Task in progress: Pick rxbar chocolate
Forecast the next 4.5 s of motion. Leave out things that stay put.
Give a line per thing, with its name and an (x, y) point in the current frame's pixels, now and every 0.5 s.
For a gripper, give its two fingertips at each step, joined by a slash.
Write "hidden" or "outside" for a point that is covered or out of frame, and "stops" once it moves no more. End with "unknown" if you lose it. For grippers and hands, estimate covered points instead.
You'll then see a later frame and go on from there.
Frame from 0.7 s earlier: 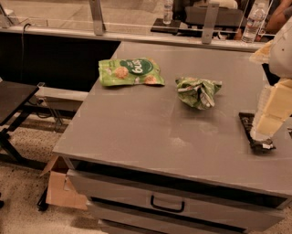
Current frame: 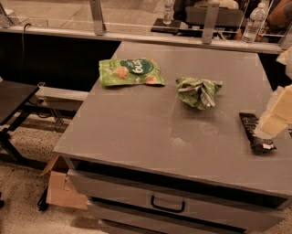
black chocolate RXBAR: (256, 133) (256, 133) (256, 133) (256, 133) (252, 133) (246, 133) (239, 133) (235, 125) (233, 114) (234, 101)
robot gripper: (259, 136)/(258, 125) (265, 141)/(265, 132) (263, 149)/(266, 138) (257, 157)/(264, 144) (253, 157)/(260, 145) (249, 153)/(256, 142) (245, 149)/(252, 139) (248, 133)/(252, 127) (251, 116)/(253, 112) (254, 97)/(256, 93)

